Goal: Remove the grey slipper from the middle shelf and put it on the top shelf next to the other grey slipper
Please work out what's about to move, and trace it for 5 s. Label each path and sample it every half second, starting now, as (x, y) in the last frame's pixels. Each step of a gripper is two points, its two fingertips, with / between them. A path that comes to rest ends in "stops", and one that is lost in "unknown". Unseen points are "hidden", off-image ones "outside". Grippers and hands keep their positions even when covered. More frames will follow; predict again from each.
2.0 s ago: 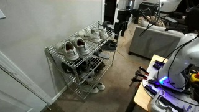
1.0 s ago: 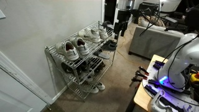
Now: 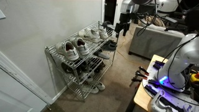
gripper: (124, 36)/(117, 38) (127, 44)/(121, 46) (125, 47)/(119, 48) (126, 48)/(119, 49) (126, 52)/(119, 52) (123, 54)/(118, 51) (119, 54)/(115, 50) (119, 54)/(115, 51) (116, 55)/(113, 51) (116, 57)/(114, 52) (113, 59)/(112, 54)

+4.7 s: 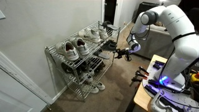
grey slipper: (101, 54) (101, 54) (101, 54) (101, 54) (101, 54) (102, 55) (104, 56) (107, 56) (110, 55) (114, 52) (118, 47)
gripper: (115, 58)/(113, 53) (112, 59)/(111, 54) (110, 59)/(109, 54) (108, 58)/(107, 54) (107, 58)/(107, 56) (107, 58)/(107, 57) (110, 59)/(110, 58) (114, 59)/(113, 58) (117, 55)/(116, 55) (121, 53)/(120, 53) (127, 52)/(126, 51)

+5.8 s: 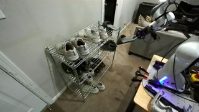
grey slipper: (126, 40) (129, 33) (131, 27) (122, 30) (118, 29) (114, 30) (111, 31) stops
gripper: (134, 39)/(133, 38) (139, 33)/(138, 32) (140, 29)/(140, 28) (130, 34)/(130, 32) (125, 34)/(125, 32) (119, 35)/(119, 33) (116, 36)/(116, 35) (114, 36)/(114, 34) (113, 36)/(114, 33) (114, 39)/(115, 33) (119, 41)/(120, 35)

